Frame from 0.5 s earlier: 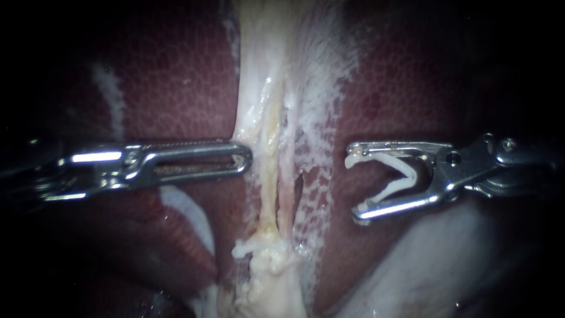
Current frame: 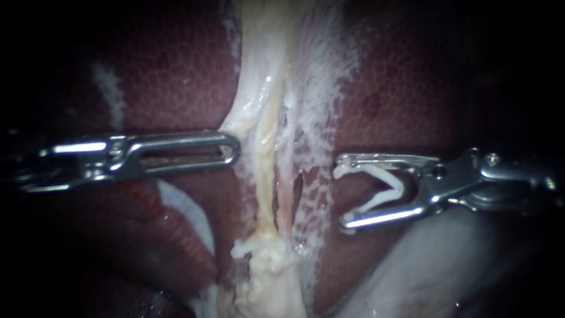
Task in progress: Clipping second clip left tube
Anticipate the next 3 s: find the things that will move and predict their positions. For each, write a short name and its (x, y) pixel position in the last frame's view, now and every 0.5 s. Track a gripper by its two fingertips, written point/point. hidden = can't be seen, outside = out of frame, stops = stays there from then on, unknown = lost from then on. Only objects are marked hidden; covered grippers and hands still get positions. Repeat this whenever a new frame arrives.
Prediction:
white surgical clip: (370, 192) (331, 205) (291, 219) (262, 227) (248, 227) (234, 227) (226, 227)
yellowish duct with attached tissue: (261, 156) (251, 155) (241, 154) (234, 153) stops
left gripper: (240, 150)/(237, 144) (227, 146)/(223, 140) (214, 142)/(209, 135) (206, 140)/(202, 133) stops
right gripper: (336, 161)/(341, 227) (299, 177)/(301, 239) (262, 193)/(261, 251) (234, 206)/(231, 256) (219, 215)/(216, 249) (203, 223)/(201, 243) (194, 228)/(192, 238)

